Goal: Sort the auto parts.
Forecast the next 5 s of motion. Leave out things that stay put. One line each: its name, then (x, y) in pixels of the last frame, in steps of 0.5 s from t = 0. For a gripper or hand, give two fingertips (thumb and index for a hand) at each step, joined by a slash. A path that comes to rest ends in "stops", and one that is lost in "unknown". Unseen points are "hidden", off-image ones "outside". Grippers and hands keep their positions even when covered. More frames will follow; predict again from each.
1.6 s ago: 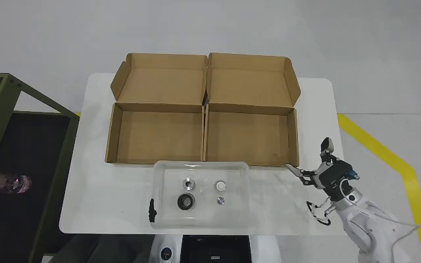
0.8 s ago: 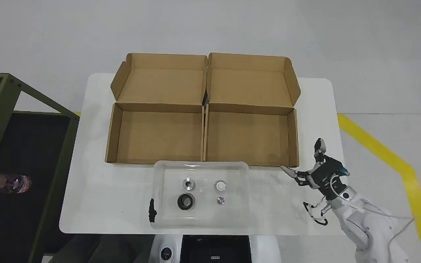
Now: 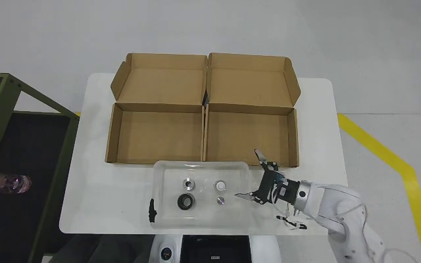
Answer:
small white bottle: (220, 186) (220, 186) (220, 186) (220, 186) (220, 186) (218, 185) (213, 181) (224, 159) (235, 137) (233, 126) (228, 123)
robot's right gripper: (235, 198)/(252, 152) (218, 216)/(225, 167) (213, 217)/(219, 169) (212, 210)/(217, 172) (215, 192)/(218, 178) (211, 193)/(213, 179) (208, 189)/(210, 174) (220, 167)/(223, 152) (234, 141)/(239, 127) (227, 130)/(232, 119) (223, 127)/(228, 116)

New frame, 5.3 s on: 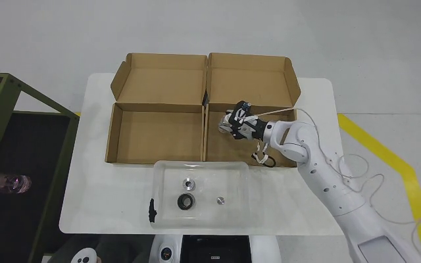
robot's right gripper: (220, 126)/(225, 116) (217, 129)/(225, 113) (218, 134)/(226, 111) (215, 161)/(222, 133) (212, 191)/(216, 160) (211, 211)/(211, 180) (216, 213)/(216, 184) (218, 210)/(217, 187) (218, 207)/(218, 196) (207, 206)/(207, 199) (201, 195)/(202, 188)

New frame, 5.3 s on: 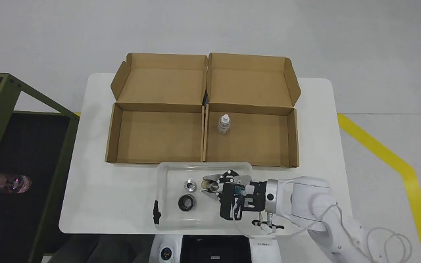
metal sensor with yellowish end: (210, 185) (224, 163) (236, 146) (241, 136) (243, 131) hidden hidden hidden hidden (263, 141) (263, 141)
robot's right gripper: (202, 189)/(203, 181) (217, 167)/(219, 159) (228, 148)/(231, 141) (232, 136)/(235, 130) (235, 132)/(238, 127) (235, 131)/(238, 126) (234, 135)/(239, 126) (232, 136)/(241, 120) (230, 147)/(239, 127) (210, 173)/(215, 149) (195, 191)/(197, 168)

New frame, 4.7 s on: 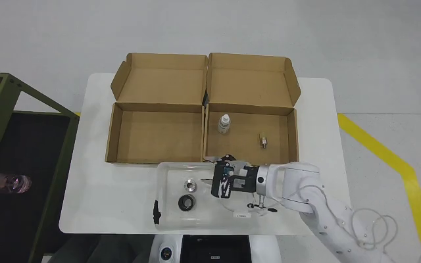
silver metal bushing: (190, 185) (190, 185) (190, 185) (190, 185) hidden hidden (176, 187) (178, 179) (186, 163) (189, 143) (187, 129)
robot's right gripper: (202, 181)/(206, 158) (192, 194)/(194, 172) (193, 196)/(194, 176) (191, 194)/(191, 175) (187, 193)/(188, 174) (186, 189)/(186, 178) (177, 194)/(177, 181) (174, 187)/(175, 173) (180, 170)/(183, 155) (183, 149)/(187, 135) (180, 135)/(185, 123)

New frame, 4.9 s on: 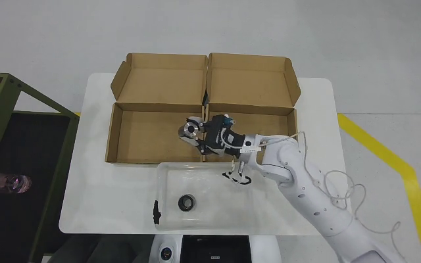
silver metal bushing: (188, 130) (185, 122) hidden hidden hidden hidden hidden (185, 126) stops
white VR controller: hidden (32, 257) (32, 248) (38, 243) (40, 241) (41, 242) (21, 250) hidden hidden hidden hidden
human hand: outside (14, 262)/(49, 252) (14, 252)/(48, 240) (21, 246)/(53, 236) (25, 244)/(55, 234) (25, 245)/(55, 234) (6, 257)/(36, 241) outside outside outside outside
robot's right gripper: (181, 137)/(186, 124) (178, 129)/(184, 117) (176, 127)/(180, 116) (177, 128)/(181, 118) (179, 129)/(182, 120) (180, 131)/(184, 120) (171, 131)/(176, 114) (157, 150)/(160, 126) (162, 179)/(164, 145) (171, 205)/(170, 172) (178, 221)/(175, 186)

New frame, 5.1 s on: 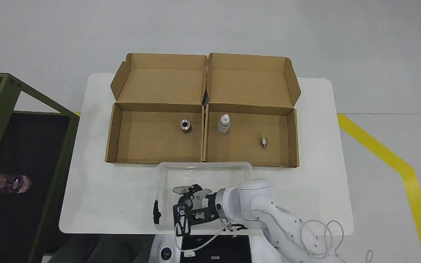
black ring bearing: (187, 203) (187, 203) (182, 203) (179, 201) (178, 196) (179, 184) (179, 169) (179, 154) (176, 143) (173, 135) (176, 137)
robot's right gripper: (180, 222)/(177, 187) (185, 219)/(182, 186) (182, 213)/(179, 191) (178, 212)/(176, 192) (177, 209)/(175, 188) (177, 201)/(176, 178) (177, 184)/(178, 160) (176, 166)/(177, 143) (173, 152)/(175, 131) (171, 147)/(174, 128) (174, 149)/(177, 131)

